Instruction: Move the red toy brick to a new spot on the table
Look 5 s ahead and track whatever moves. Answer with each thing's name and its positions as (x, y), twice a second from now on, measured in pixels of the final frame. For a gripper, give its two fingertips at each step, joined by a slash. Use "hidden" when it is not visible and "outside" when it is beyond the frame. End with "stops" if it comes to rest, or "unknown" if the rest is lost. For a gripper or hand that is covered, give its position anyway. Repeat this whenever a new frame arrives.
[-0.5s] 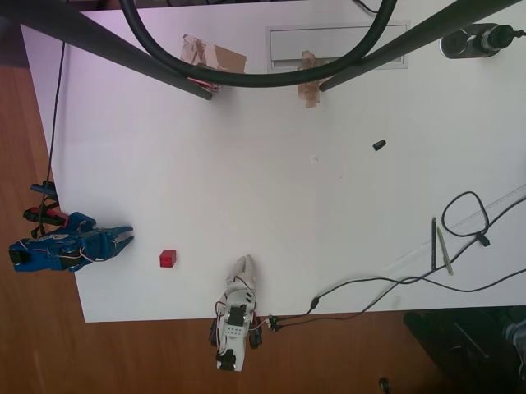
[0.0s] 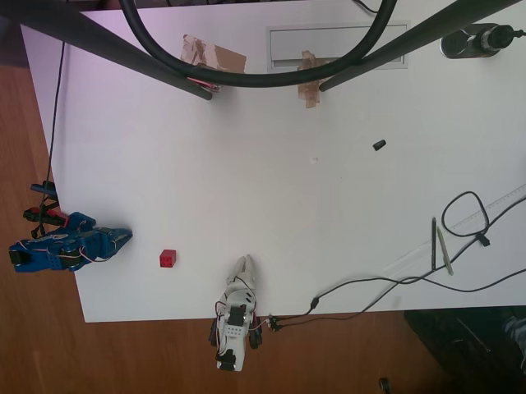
red toy brick: (168, 259) (168, 259) (168, 259) (168, 259) (168, 259) (168, 259) (168, 259) (168, 259) (168, 259) (171, 256) (180, 251)
gripper: (133, 232)/(133, 232) (133, 232)/(133, 232) (133, 232)/(133, 232) (133, 232)/(133, 232) (133, 232)/(133, 232) (135, 234)/(135, 234) (149, 245)/(149, 245) (169, 271)/(173, 255) (172, 272)/(177, 252) (174, 270)/(176, 260) (184, 260)/(186, 250)

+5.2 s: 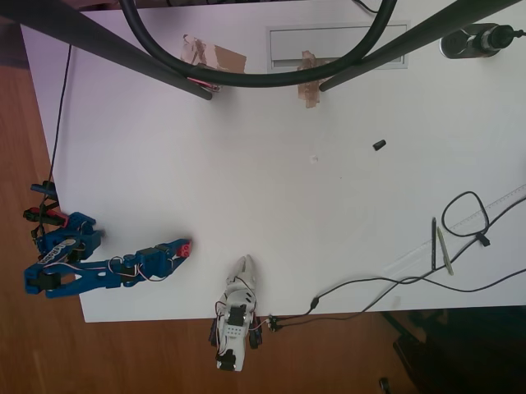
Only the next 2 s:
red toy brick: (184, 249) (197, 235) (208, 224) stops
gripper: (192, 254)/(194, 244) (204, 233)/(205, 223) (216, 229)/(218, 220) (218, 229)/(220, 220) (213, 237)/(218, 224)

